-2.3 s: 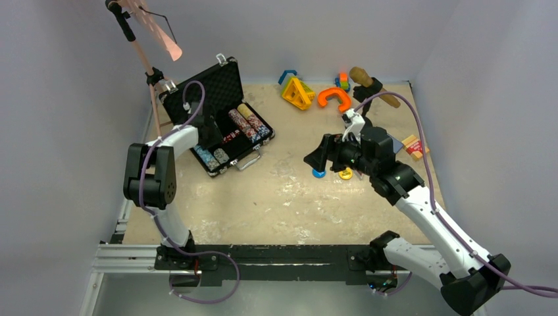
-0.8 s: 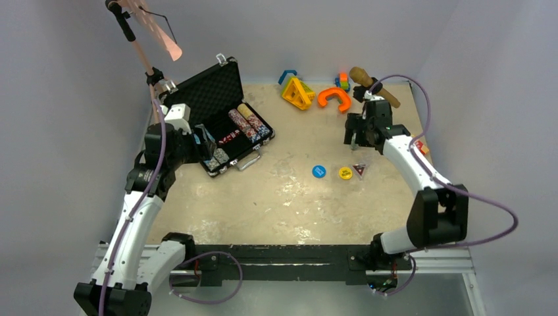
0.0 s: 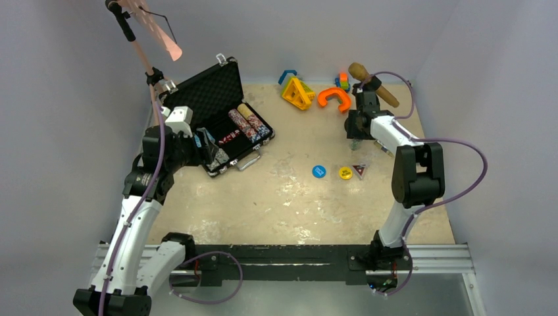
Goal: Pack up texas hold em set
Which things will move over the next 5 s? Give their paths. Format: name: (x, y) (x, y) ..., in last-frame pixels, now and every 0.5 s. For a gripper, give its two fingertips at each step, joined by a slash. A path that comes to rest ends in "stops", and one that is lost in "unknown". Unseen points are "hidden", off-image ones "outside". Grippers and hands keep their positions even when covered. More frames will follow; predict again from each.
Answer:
grey-green poker chip stack: (355, 144) (354, 144) (343, 140) (292, 168) (276, 182) (273, 186) (273, 185) (265, 176) (237, 153) (212, 141) (209, 141)
robot's left gripper: (199, 147)/(217, 147) (201, 147)/(219, 148) (232, 151)/(245, 158) (265, 174)/(272, 187) (270, 175)/(278, 189) (274, 177)/(279, 186) (275, 180)/(279, 187) (272, 177)/(277, 184) (224, 149)/(233, 146) (206, 136)/(214, 130) (205, 139)/(212, 133)
robot's right gripper: (353, 137)/(365, 138) (353, 137)/(363, 138) (345, 133)/(356, 132) (288, 166)/(295, 161) (277, 174)/(282, 169) (273, 179)/(277, 174) (271, 177)/(276, 172) (275, 165)/(285, 155) (295, 149)/(309, 141) (299, 154)/(313, 146) (300, 157)/(314, 149)

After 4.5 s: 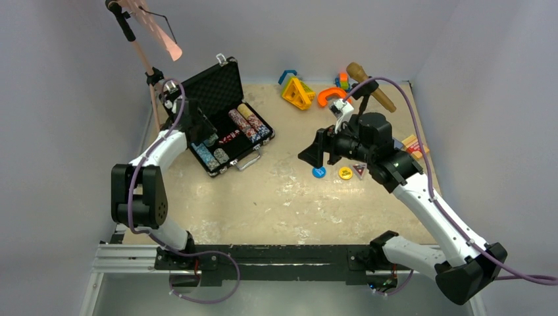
robot's left gripper: (206, 137)/(214, 131) (205, 139)/(212, 133) (205, 142)/(213, 136) (206, 142)/(214, 136) (208, 146)/(216, 140) (211, 150)/(219, 144) (213, 151)/(220, 145) (210, 150)/(222, 140) (201, 139)/(217, 131) (198, 133)/(217, 131) (201, 146)/(219, 147)
robot's right gripper: (299, 154)/(313, 146) (300, 157)/(314, 149) (302, 158)/(316, 150) (305, 159)/(320, 150) (307, 160)/(321, 151) (307, 159)/(322, 151) (307, 160)/(322, 152) (308, 162)/(323, 154) (311, 160)/(327, 153) (322, 152)/(342, 149) (346, 153)/(369, 155)

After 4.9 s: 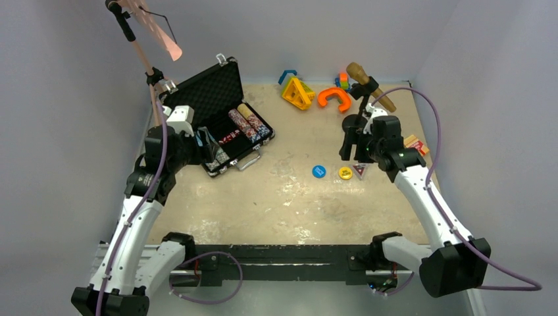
robot's left gripper: (198, 145)/(218, 145) (202, 146)/(221, 149) (204, 148)/(223, 151) (205, 149)/(223, 152) (205, 149)/(223, 152) stops
robot's right gripper: (341, 152)/(364, 153) (357, 152)/(379, 158) (374, 145)/(394, 156) (383, 134)/(402, 146) (380, 138)/(399, 149) (370, 138)/(389, 148) (364, 138)/(385, 147) (325, 157)/(346, 158) (310, 175)/(331, 172) (312, 174)/(327, 171) (314, 173)/(325, 171)

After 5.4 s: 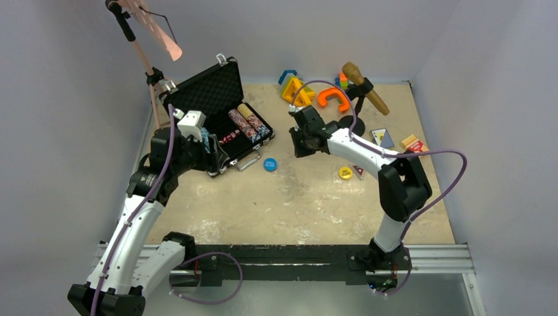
blue round button: (270, 164) (260, 165) (260, 164) (259, 164) hidden hidden hidden hidden hidden hidden hidden
robot's right gripper: (296, 154)/(299, 153) (272, 162)/(288, 156) (257, 171)/(271, 163) (255, 171)/(267, 162) (257, 170)/(265, 163) (259, 170)/(268, 163) (248, 155)/(258, 149) (232, 149)/(241, 142) stops

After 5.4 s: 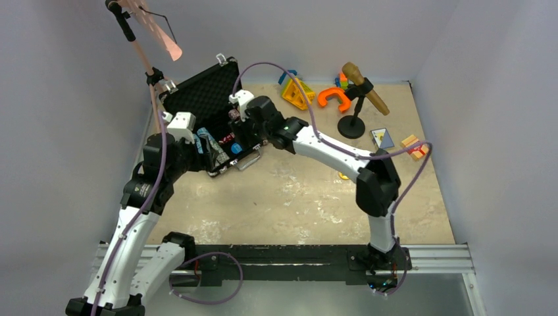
yellow round button: (345, 173) (345, 173) (345, 173) (345, 173) (345, 173) (343, 173) (316, 175) (286, 162) hidden (227, 123) (224, 124)
robot's right gripper: (238, 140)/(251, 130) (309, 162)/(324, 160) (335, 166)/(352, 169) (337, 171)/(354, 175) (339, 173)/(353, 176) (340, 173)/(351, 175) (308, 176)/(319, 175) (282, 164)/(293, 162) (247, 138)/(258, 135) (229, 128)/(239, 126) (222, 128)/(231, 126)

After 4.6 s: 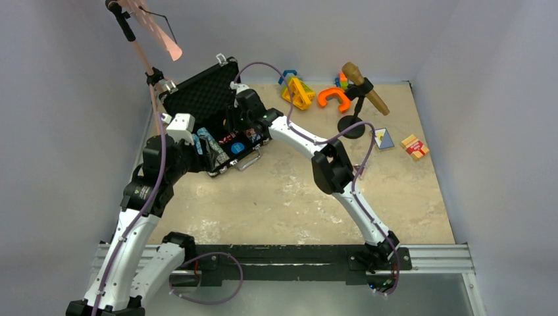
yellow round button: (227, 123) (222, 124) (221, 133) stops
robot's right gripper: (227, 127)/(236, 124) (221, 128)/(230, 126) (216, 131)/(230, 127) (219, 132)/(233, 127) (284, 122)/(303, 118) (370, 142)/(393, 147) (373, 145)/(395, 144) (375, 143)/(397, 140) (375, 146)/(396, 142) (379, 146)/(393, 143) (370, 156)/(385, 153)

